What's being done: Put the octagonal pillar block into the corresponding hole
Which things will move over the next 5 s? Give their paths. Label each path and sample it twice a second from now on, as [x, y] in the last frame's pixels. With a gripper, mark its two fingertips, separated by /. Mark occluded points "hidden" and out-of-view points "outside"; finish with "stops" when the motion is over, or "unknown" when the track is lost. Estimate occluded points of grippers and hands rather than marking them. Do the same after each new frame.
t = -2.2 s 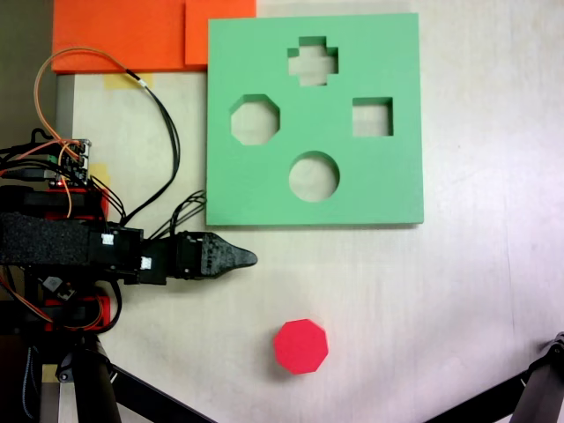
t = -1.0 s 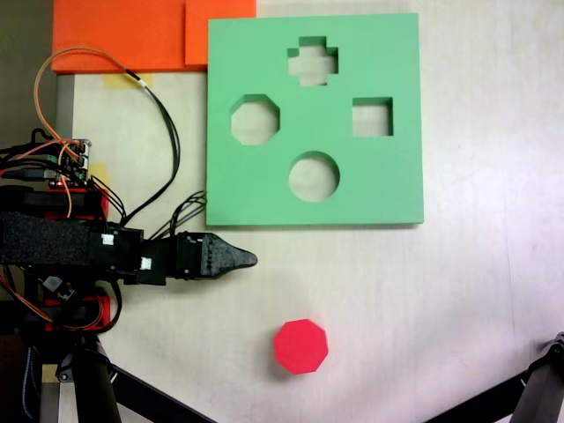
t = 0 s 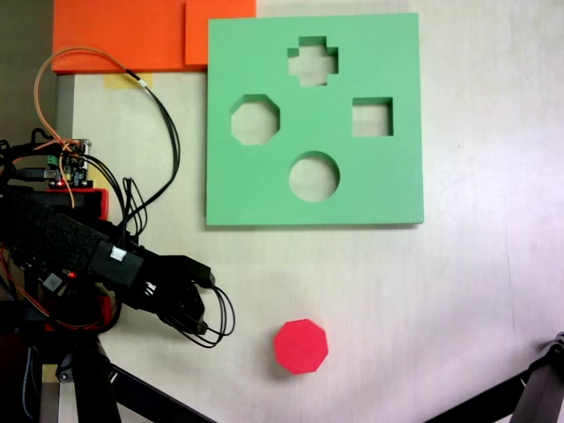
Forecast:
red octagonal pillar block: [300, 345] [300, 345] [300, 345] [300, 345] [300, 345] [300, 345] [300, 345] [300, 345] [300, 345] [300, 341] [303, 334]
gripper: [223, 325]/[204, 291] [256, 341]/[236, 301] [325, 382]/[266, 298] [348, 388]/[285, 305] [342, 376]/[276, 298] [340, 373]/[275, 298] [337, 372]/[275, 300] [335, 372]/[275, 302] [325, 358]/[281, 307] [324, 357]/[280, 306] [321, 349]/[279, 301]

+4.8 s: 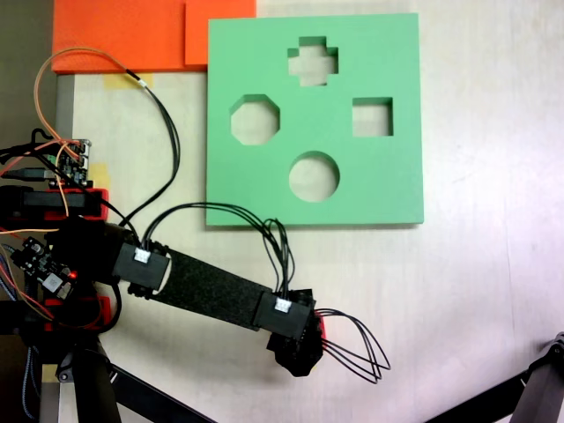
red octagonal pillar block: [299, 338] [309, 328] [304, 315] [307, 270] [283, 177] [242, 129] [240, 125] [248, 120] [250, 115] [250, 111] [249, 109]
gripper: [322, 355]/[279, 305] [323, 342]/[280, 294] [321, 332]/[276, 284] [328, 279]/[275, 240] [303, 158]/[241, 143] [272, 118]/[209, 109] [277, 130]/[217, 118] [288, 120]/[229, 107] [288, 112]/[229, 100] [288, 109]/[229, 99] [285, 108]/[227, 98]

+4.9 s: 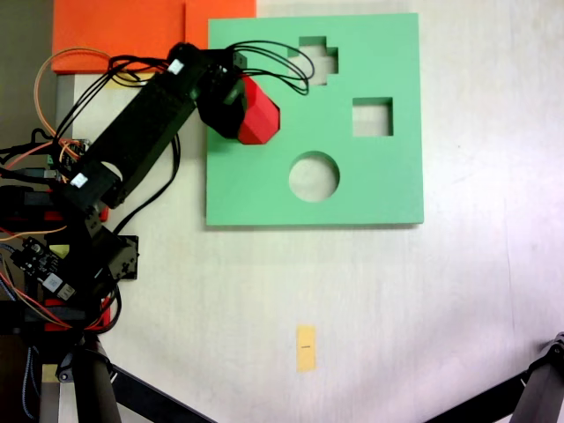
gripper: [285, 107]/[227, 98] [285, 109]/[226, 99] [287, 111]/[228, 100] [290, 115]/[233, 103] [307, 123]/[226, 106] [310, 117]/[220, 100] [337, 164]/[240, 139] [355, 288]/[310, 260] [316, 275]/[305, 269] [268, 250]/[239, 251] [258, 252]/[225, 252]

